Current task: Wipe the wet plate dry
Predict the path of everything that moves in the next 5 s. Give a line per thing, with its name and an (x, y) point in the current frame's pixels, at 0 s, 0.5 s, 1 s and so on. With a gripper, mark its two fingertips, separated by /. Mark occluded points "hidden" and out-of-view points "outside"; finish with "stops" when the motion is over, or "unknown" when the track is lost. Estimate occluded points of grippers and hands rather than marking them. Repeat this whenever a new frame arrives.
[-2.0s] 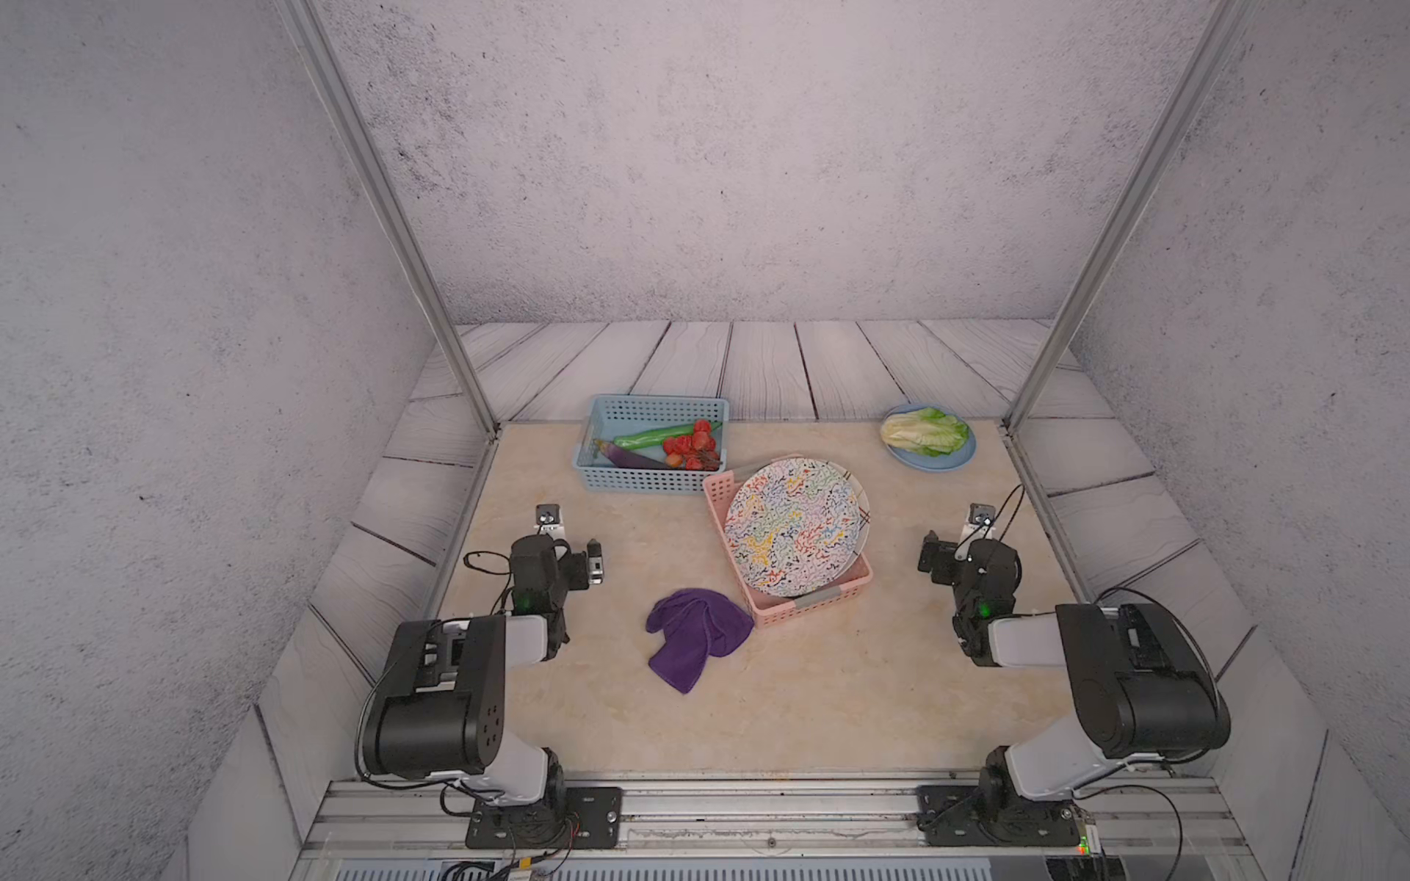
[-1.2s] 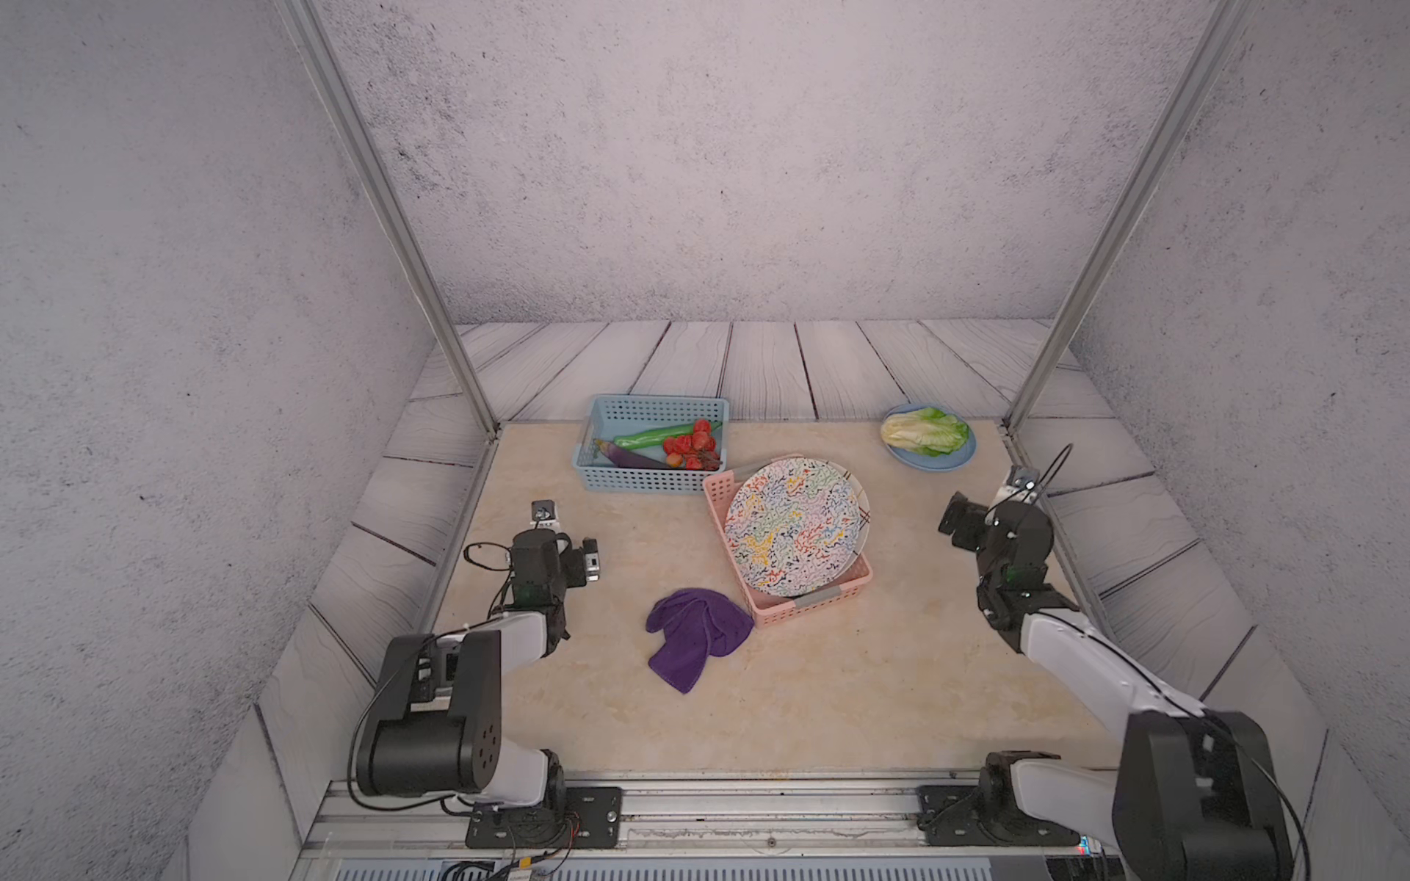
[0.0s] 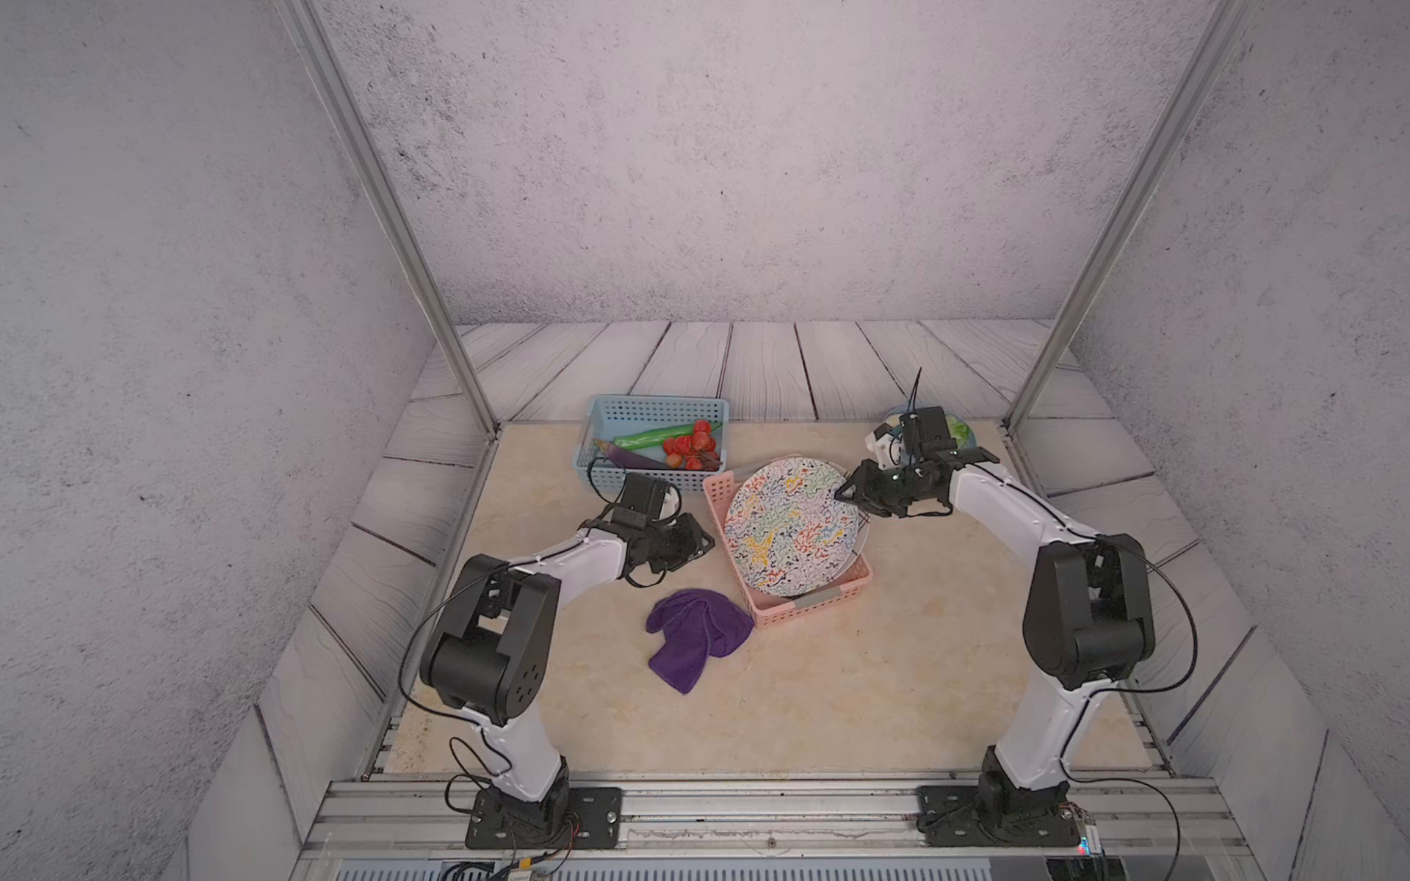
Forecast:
round plate with colorful squiggles: (795, 526) (789, 524) (820, 487) (835, 515) (806, 533) (770, 544) (756, 546) (754, 557) (782, 518) (765, 504) (793, 472)
purple cloth: (698, 634) (698, 634) (698, 634) (692, 634) (707, 529) (705, 512) (703, 513) (767, 535) (754, 544) (701, 504) (698, 470)
robot's left gripper: (702, 549)/(715, 542) (704, 542)/(717, 536) (680, 590)/(707, 592) (692, 616)/(694, 616) (705, 514)/(711, 514) (701, 509)/(708, 509) (740, 554)/(746, 556) (773, 518)/(779, 521) (764, 529)/(770, 531) (708, 488)/(714, 488) (764, 499)/(769, 501)
robot's right gripper: (833, 496)/(844, 502) (810, 512)/(815, 514) (848, 482)/(851, 484) (865, 512)/(868, 513) (838, 532)/(840, 534) (816, 532)/(818, 534) (808, 540)/(810, 541) (789, 553)/(791, 553) (809, 520)/(811, 521) stops

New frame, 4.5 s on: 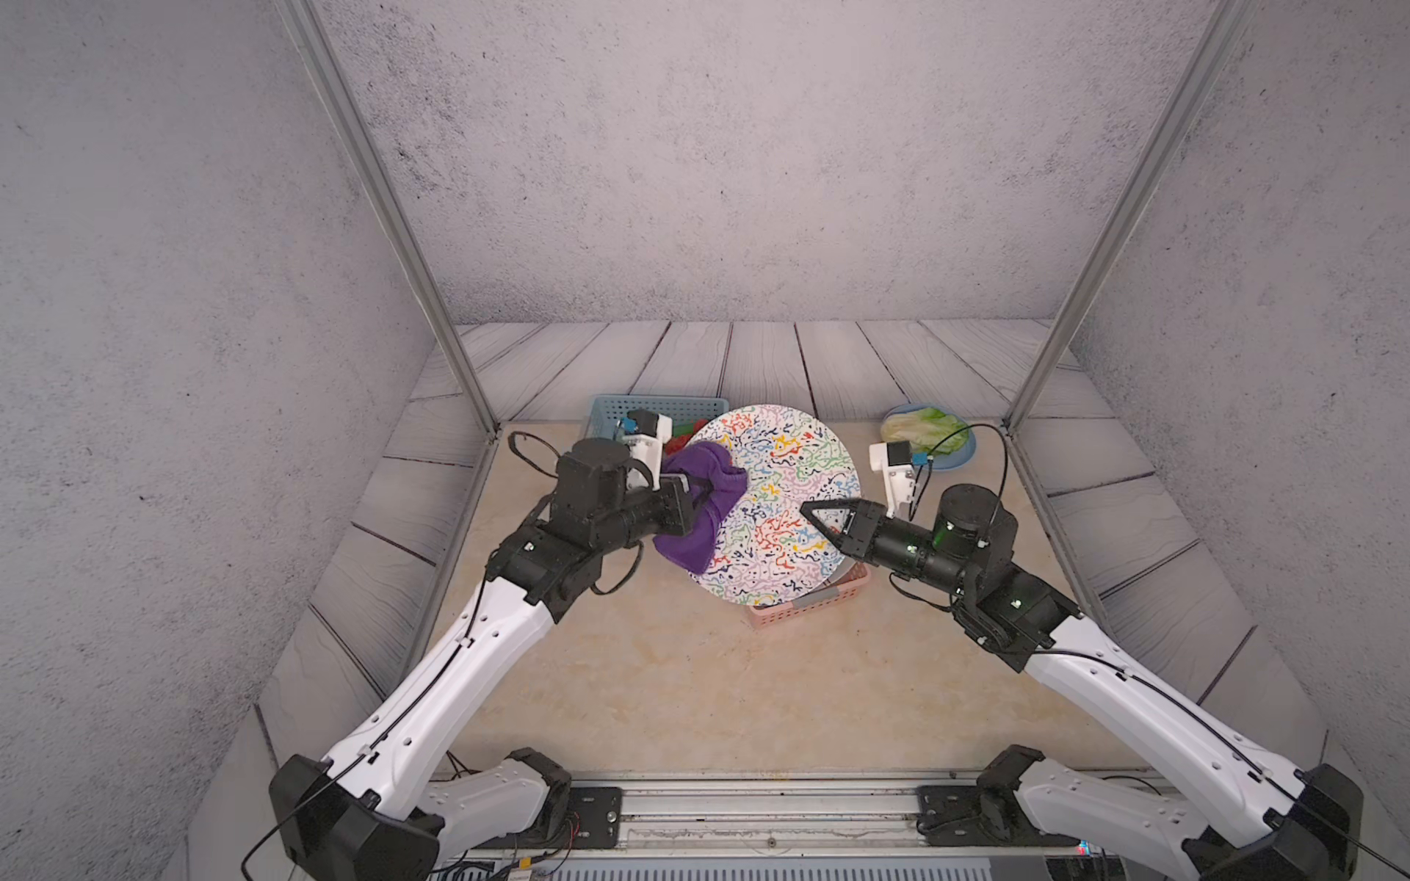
round plate with colorful squiggles: (765, 504) (793, 472) (822, 440) (808, 429) (800, 377) (789, 380) (792, 361) (762, 434) (739, 504) (763, 498) (760, 544)
purple cloth: (701, 504) (698, 470) (696, 436) (685, 379) (751, 485) hidden (758, 495) (681, 461) (695, 482) (723, 525) (762, 531)
robot's left gripper: (708, 488)/(714, 488) (764, 499)/(769, 501) (699, 422)/(700, 419) (703, 370)/(700, 367) (774, 438)/(771, 434) (803, 412)/(799, 409) (719, 457)/(718, 455) (689, 452)/(695, 452) (744, 478)/(750, 481) (739, 489)/(745, 491) (768, 515)/(774, 518)
robot's right gripper: (800, 508)/(802, 509) (808, 514)/(809, 515) (862, 463)/(861, 464) (863, 452)/(860, 453) (858, 407)/(854, 408) (843, 425)/(839, 424) (859, 384)/(856, 385) (819, 437)/(819, 438) (782, 509)/(783, 509) (788, 499)/(789, 500) (795, 540)/(796, 541)

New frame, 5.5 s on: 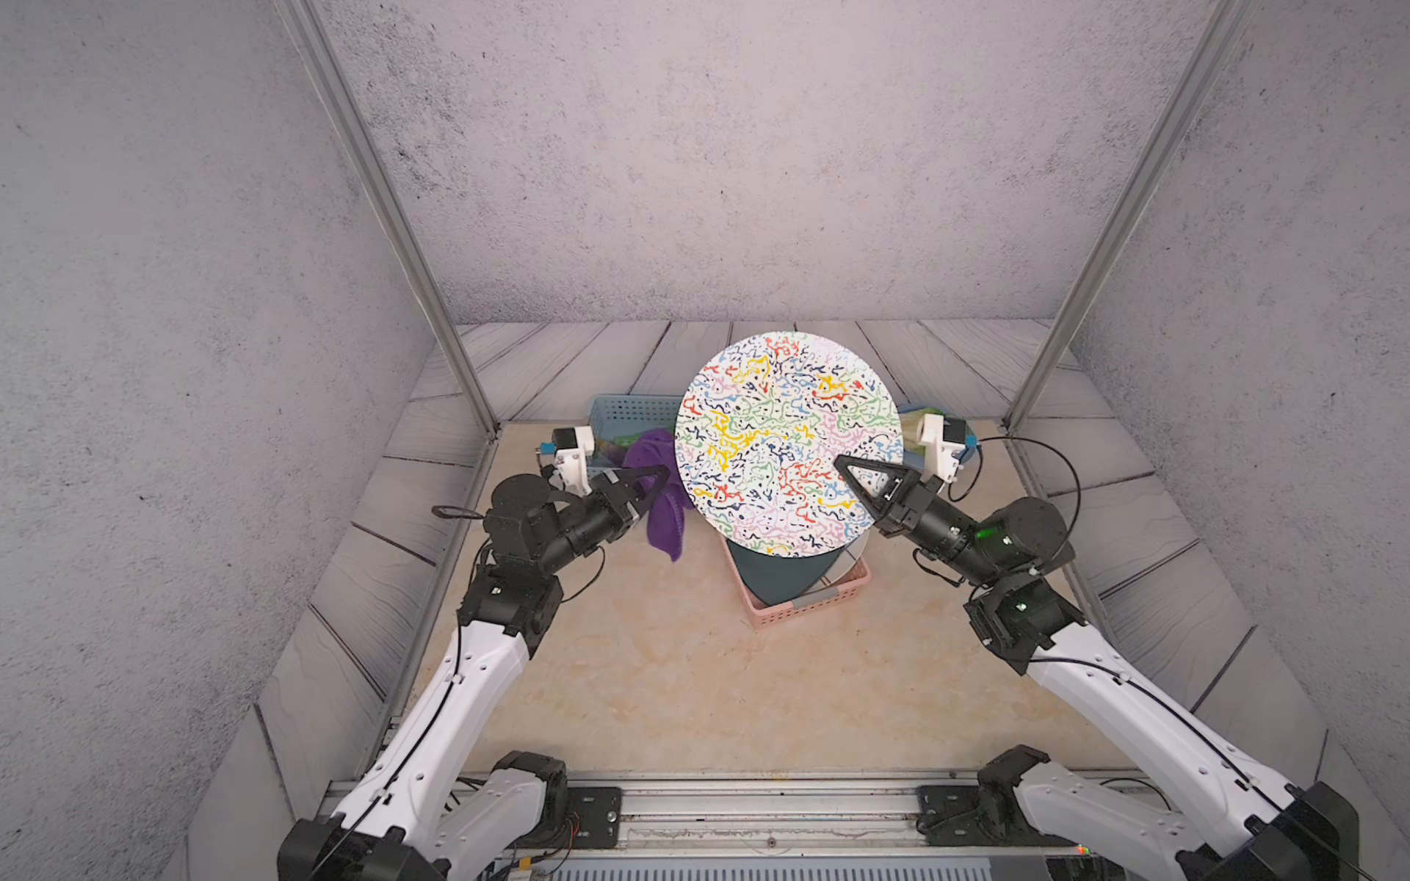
round plate with colorful squiggles: (789, 443) (745, 440) (744, 388) (745, 388) (770, 397) (773, 471) (764, 492) (701, 554) (638, 610) stops
purple cloth: (656, 487) hidden (734, 496) hidden (714, 452) (687, 460) (670, 498) (660, 527) (657, 544) (658, 550) (674, 559)
robot's left gripper: (665, 473)/(667, 470) (681, 400)/(676, 397) (705, 406)/(702, 404) (779, 419)/(776, 416) (638, 416)/(637, 415) (694, 440)/(698, 439) (720, 524)/(725, 526) (650, 510)/(656, 512) (660, 527)/(666, 528) (666, 535)/(672, 535) (682, 542)/(688, 542)
robot's right gripper: (837, 460)/(836, 461) (802, 455)/(799, 456) (836, 386)/(832, 387) (805, 390)/(801, 391) (856, 424)/(854, 425) (813, 484)/(813, 484) (834, 476)/(834, 477) (711, 575)/(714, 576) (658, 579)/(665, 580) (685, 624)/(707, 624) (807, 509)/(828, 513)

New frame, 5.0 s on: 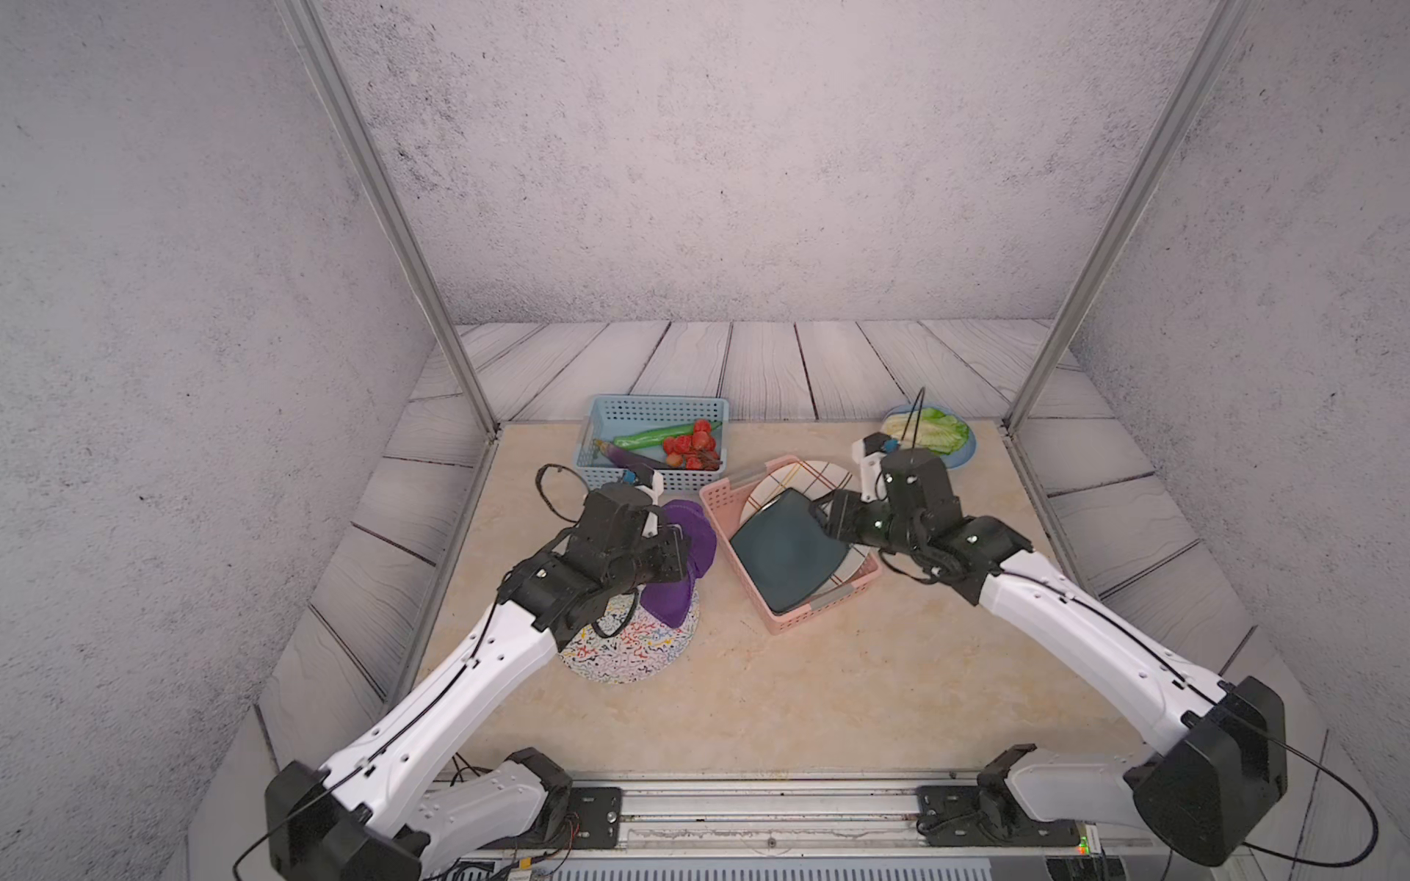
dark teal square plate: (789, 551) (789, 551) (787, 551) (788, 537) (775, 526) (762, 530) (751, 538) (736, 553) (745, 524) (754, 529) (793, 423)
purple cloth: (674, 559) (694, 581) (709, 595) (698, 555) (736, 565) (742, 571) (735, 572) (747, 531) (703, 533) (747, 544) (661, 500)
robot's left gripper: (682, 542)/(688, 542) (707, 567)/(712, 567) (727, 580)/(733, 580) (709, 543)/(715, 543) (759, 564)/(764, 565) (707, 514)/(713, 514) (759, 570)/(764, 572) (766, 525)/(772, 527) (718, 526)/(723, 526) (768, 538)/(773, 540) (665, 486)/(666, 483)
robot's right gripper: (807, 509)/(828, 513) (833, 533)/(858, 536) (798, 545)/(817, 551) (814, 542)/(816, 543) (797, 540)/(799, 541) (771, 571)/(773, 572) (781, 559)/(783, 560) (768, 562)/(769, 563) (783, 540)/(784, 541) (783, 541)/(784, 542) (829, 456)/(828, 457)

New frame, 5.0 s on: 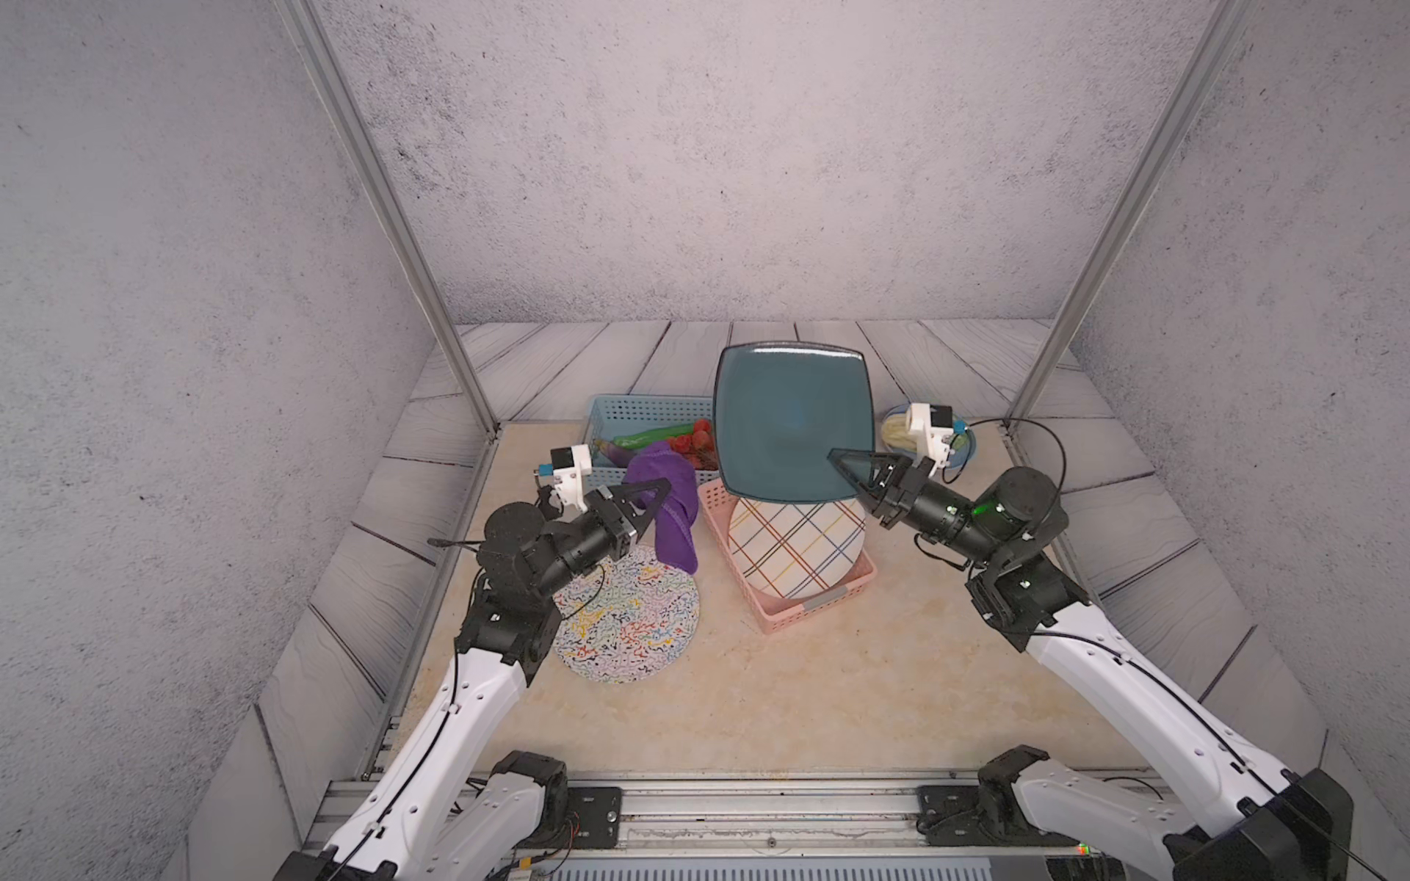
dark teal square plate: (793, 423) (718, 456) (736, 399) (741, 406) (740, 421) (714, 475) (706, 513) (727, 500) (731, 468) (736, 436) (753, 414)
purple cloth: (661, 500) (645, 410) (718, 465) (677, 494) (660, 515) (686, 500) (661, 518) (688, 547) (706, 521) (724, 495) (734, 495)
robot's left gripper: (665, 486)/(666, 483) (661, 401)/(656, 398) (711, 422)/(707, 418) (723, 459)/(719, 456) (680, 488)/(683, 488) (728, 497)/(733, 497) (716, 492)/(722, 493) (679, 518)/(684, 518) (679, 493)/(682, 491) (693, 422)/(691, 418) (716, 412)/(713, 408)
robot's right gripper: (829, 456)/(828, 457) (763, 483)/(762, 483) (785, 422)/(784, 423) (779, 415)/(778, 416) (784, 438)/(784, 439) (764, 468)/(765, 469) (739, 533)/(740, 533) (764, 511)/(766, 512) (838, 458)/(839, 459) (801, 448)/(800, 449) (808, 422)/(807, 424)

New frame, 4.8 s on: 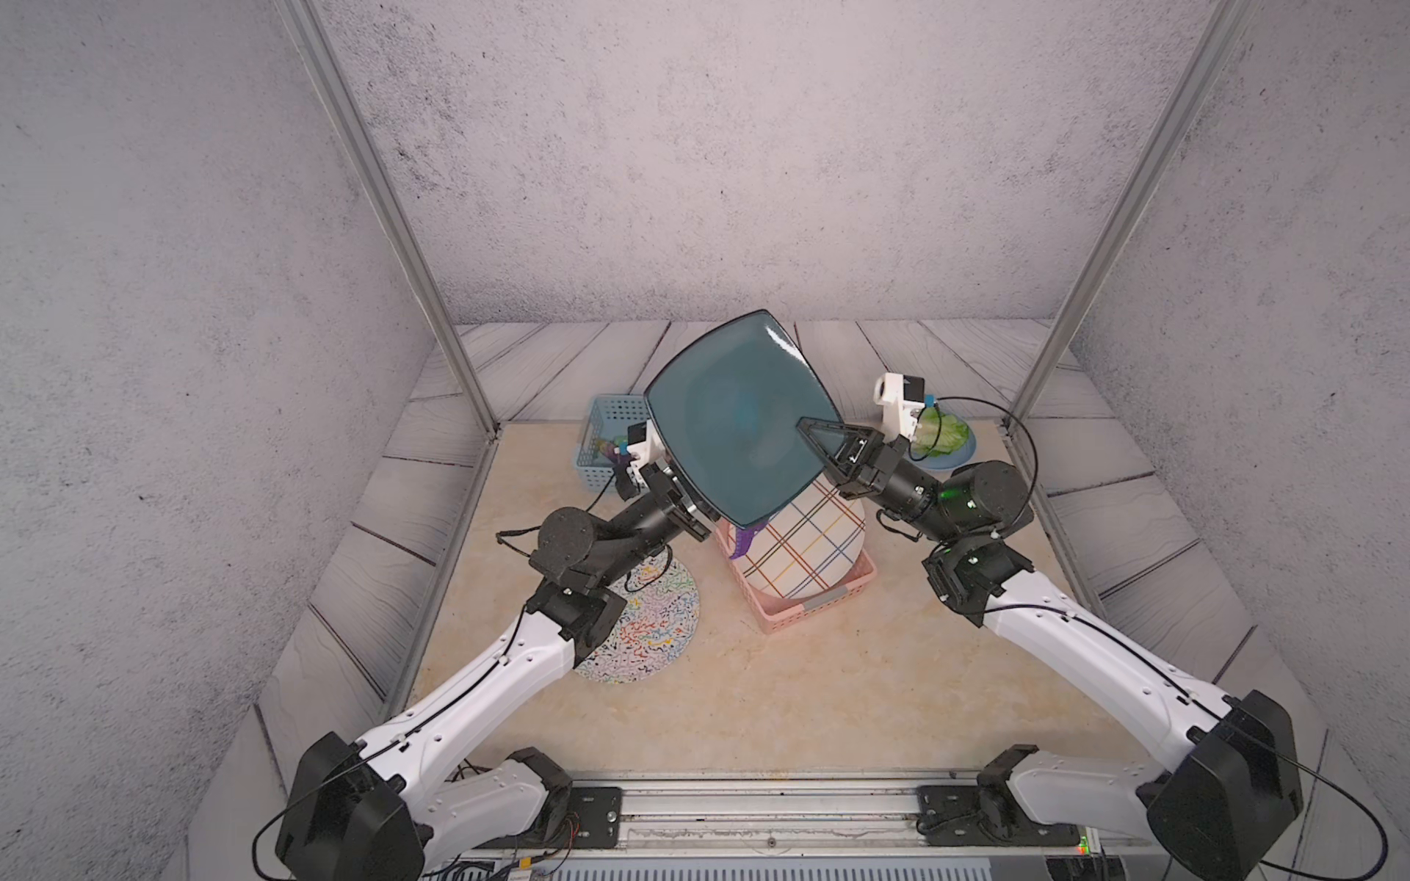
dark teal square plate: (745, 418) (765, 407) (780, 408) (770, 454) (743, 501) (689, 549) (634, 596) (627, 616) stops
purple cloth: (745, 489) (718, 504) (703, 518) (739, 530) (738, 539) (683, 545) (628, 550) (621, 554) (638, 558) (665, 563) (680, 573)
robot's left gripper: (744, 452)/(741, 448) (756, 416)/(752, 412) (687, 494)/(688, 494) (727, 472)/(733, 472) (698, 504)/(704, 505) (624, 516)/(631, 516) (623, 533)/(629, 533) (628, 538)/(634, 537) (642, 543)/(649, 542) (681, 550)/(687, 550) (714, 577)/(719, 576)
robot's right gripper: (802, 420)/(801, 421) (787, 441)/(785, 442) (820, 429)/(820, 431) (798, 491)/(798, 491) (818, 480)/(818, 481) (706, 580)/(708, 580) (662, 583)/(665, 584) (668, 609)/(685, 609) (717, 560)/(743, 556) (857, 513)/(879, 523) (839, 506)/(847, 511)

